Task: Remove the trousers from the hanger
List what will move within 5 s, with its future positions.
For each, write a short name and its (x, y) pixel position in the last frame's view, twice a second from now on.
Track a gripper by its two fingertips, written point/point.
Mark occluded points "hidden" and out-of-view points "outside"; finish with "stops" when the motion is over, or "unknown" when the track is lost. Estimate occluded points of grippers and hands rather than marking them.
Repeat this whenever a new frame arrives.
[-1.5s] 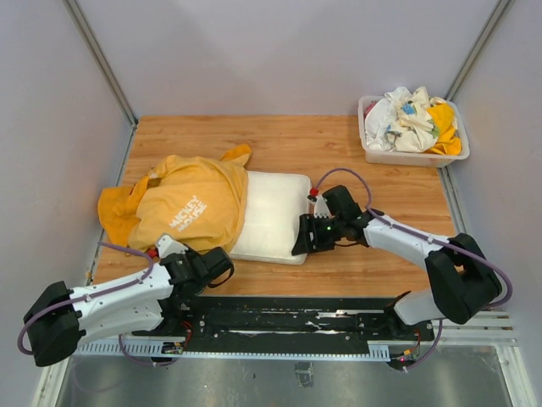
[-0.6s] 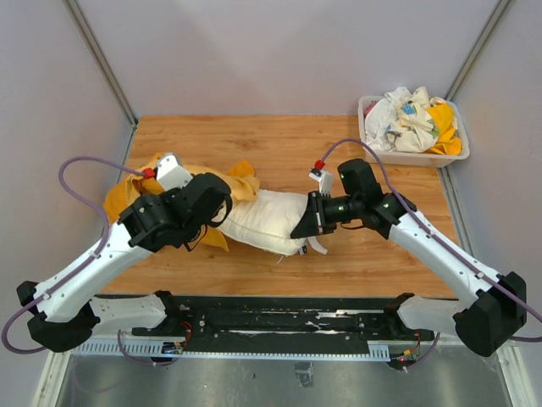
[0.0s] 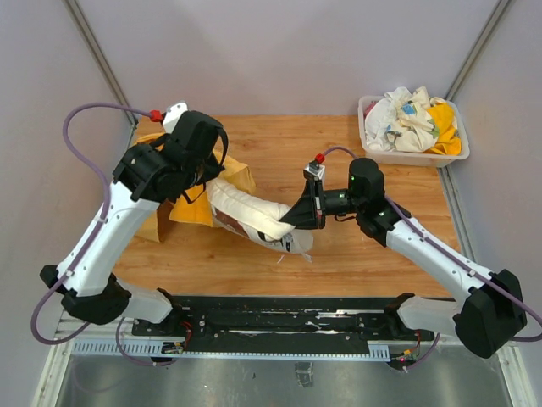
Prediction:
yellow Mickey Mouse pillowcase: (186, 184) (184, 169) (182, 155) (182, 142) (192, 139) (197, 144) stops
white pillow with bear print: (252, 215) (254, 202) (256, 189) (258, 177) (264, 171) (271, 170) stops
robot's left gripper: (216, 167)/(216, 167) (227, 142)/(227, 142) (232, 133)/(232, 133) (252, 123)/(252, 123) (241, 114)/(253, 110) (216, 123)/(233, 119) (207, 133)/(225, 132) (219, 146)/(223, 146) (226, 149)/(226, 149) (227, 135)/(229, 135) (242, 141)/(249, 141)
robot's right gripper: (279, 223)/(279, 223) (285, 191)/(285, 192) (285, 185)/(285, 186) (301, 160)/(299, 166) (322, 145)/(316, 157) (316, 155)/(317, 166) (311, 174)/(317, 184) (301, 187)/(311, 195) (299, 194)/(304, 196) stops

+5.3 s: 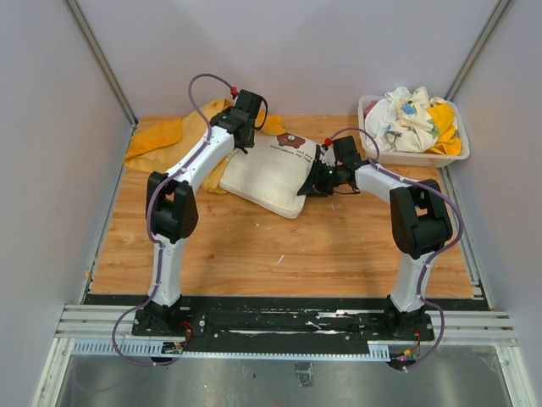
yellow Mickey Mouse pillowcase: (199, 144) (199, 144) (199, 144) (202, 145) (215, 151) (233, 158) (238, 164) (244, 171) (217, 232) (234, 209) (252, 182)
white pillow with bear print: (271, 170) (271, 170) (271, 170) (268, 167) (270, 162) (278, 167) (286, 173) (294, 179) (289, 201) (290, 194) (292, 190)
robot's left gripper: (233, 142)/(243, 143) (226, 146)/(238, 147) (226, 147)/(226, 147) (258, 154)/(258, 154) (282, 138)/(282, 138) (301, 142)/(301, 142) (309, 136)/(309, 136) (291, 163)/(291, 163) (313, 197)/(313, 197) (316, 151)/(316, 151) (319, 151)/(319, 151)
robot's right gripper: (298, 194)/(302, 196) (298, 194)/(302, 196) (298, 194)/(302, 196) (292, 188)/(292, 188) (293, 157)/(294, 158) (290, 183)/(290, 184) (293, 186)/(293, 186) (314, 182)/(314, 182) (319, 199)/(320, 199) (321, 194)/(321, 194) (298, 201)/(299, 201)

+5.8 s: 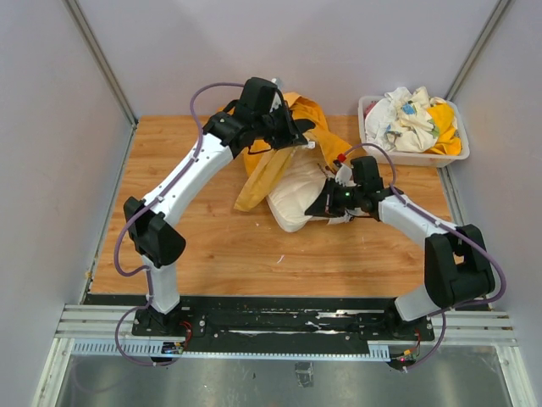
yellow Mickey Mouse pillowcase: (281, 146) (277, 145) (271, 148) (263, 150) (255, 149) (252, 151) (251, 158) (251, 169) (253, 173) stops
white pillow with bear print: (302, 184) (303, 162) (303, 153) (301, 158) (299, 163) (296, 173) (297, 180) (297, 185) stops
robot's left gripper: (307, 142)/(307, 142) (312, 130)/(312, 130) (316, 137)/(316, 137) (314, 156)/(314, 156) (309, 174)/(309, 174) (309, 180)/(309, 180) (312, 144)/(312, 144) (306, 179)/(306, 178) (260, 165)/(274, 159) (206, 173)/(220, 164) (197, 160)/(200, 158)
robot's right gripper: (306, 212)/(307, 212) (313, 174)/(313, 174) (317, 144)/(318, 144) (316, 159)/(316, 160) (313, 168)/(314, 168) (311, 180)/(312, 180) (315, 201)/(316, 201) (319, 208)/(319, 208) (320, 211)/(321, 211) stops

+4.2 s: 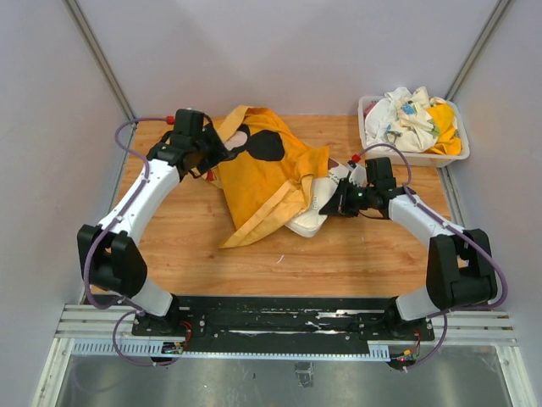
yellow Mickey Mouse pillowcase: (254, 173) (254, 173) (253, 173) (252, 170) (250, 168) (249, 166) (249, 166) (248, 164) (243, 152) (247, 153) (222, 204)
white pillow with bear print: (296, 188) (296, 188) (296, 188) (295, 187) (295, 186) (294, 186) (294, 186) (294, 186) (295, 185) (296, 174) (293, 177)
robot's left gripper: (219, 164)/(232, 155) (200, 164)/(215, 157) (195, 156)/(195, 156) (176, 76)/(183, 71) (219, 157)/(229, 155) (243, 202)/(261, 203) (250, 211)/(275, 219) (260, 219)/(261, 219) (290, 178)/(290, 178) (316, 183)/(316, 183) (334, 190)/(334, 190)
robot's right gripper: (321, 212)/(322, 213) (321, 212)/(322, 213) (319, 212)/(321, 213) (318, 212)/(320, 212) (317, 211)/(319, 211) (316, 208)/(318, 209) (316, 210)/(318, 211) (316, 209)/(318, 210) (316, 209)/(318, 210) (316, 186)/(317, 187) (305, 159)/(306, 160)

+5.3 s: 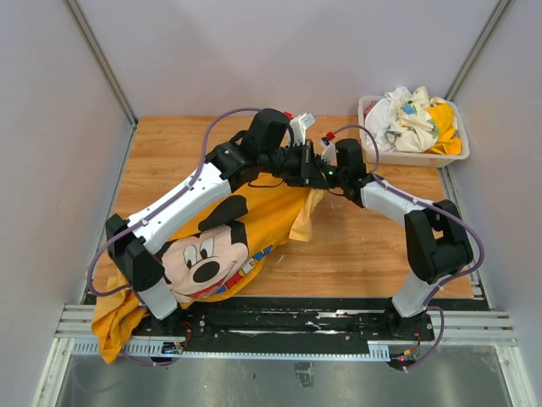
yellow Mickey Mouse pillowcase: (216, 242) (208, 246) (210, 253) (215, 255) (218, 257) (218, 257) (217, 256) (217, 252) (216, 249) (218, 238) (223, 222)
white pillow with bear print: (279, 192) (275, 197) (281, 209) (286, 215) (288, 217) (288, 217) (287, 216) (286, 215) (284, 213) (282, 201) (282, 178)
robot's left gripper: (329, 186)/(329, 186) (318, 181)/(318, 181) (290, 203)/(292, 202) (286, 195)/(298, 192) (293, 200)/(312, 195) (289, 204)/(310, 203) (294, 214)/(316, 221) (299, 216)/(299, 216) (296, 185)/(296, 185) (264, 160)/(264, 160) (252, 136)/(252, 136)
robot's right gripper: (286, 185)/(288, 186) (305, 187)/(305, 187) (313, 195)/(314, 195) (314, 198)/(315, 198) (314, 201)/(316, 201) (314, 203)/(316, 203) (314, 203)/(316, 204) (314, 205)/(315, 205) (313, 205)/(316, 206) (333, 186)/(341, 189) (339, 195)/(347, 201)

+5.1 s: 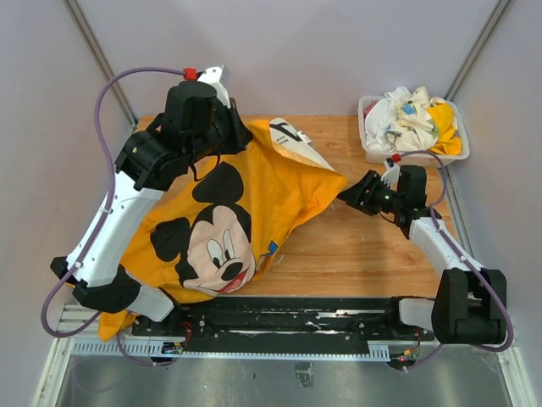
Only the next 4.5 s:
yellow Mickey Mouse pillowcase: (224, 217) (231, 218) (232, 217) (233, 212) (234, 209) (241, 207) (265, 197) (287, 157) (255, 137) (281, 126)
white pillow with bear print: (282, 172) (299, 177) (301, 180) (300, 174) (297, 168) (300, 149) (289, 123) (281, 79) (289, 63) (290, 58)
robot's left gripper: (251, 134)/(251, 134) (252, 136)/(252, 136) (256, 131)/(256, 131) (262, 124)/(262, 124) (264, 121)/(264, 121) (262, 117)/(262, 117) (250, 94)/(250, 94) (221, 47)/(221, 47) (192, 8)/(192, 8) (190, 15)/(190, 15)
robot's right gripper: (339, 195)/(346, 201) (339, 185)/(344, 192) (310, 199)/(313, 205) (293, 212)/(296, 218) (275, 215)/(275, 216) (298, 192)/(298, 192) (317, 134)/(317, 135) (331, 82)/(331, 82) (346, 76)/(346, 76) (370, 31)/(371, 31)

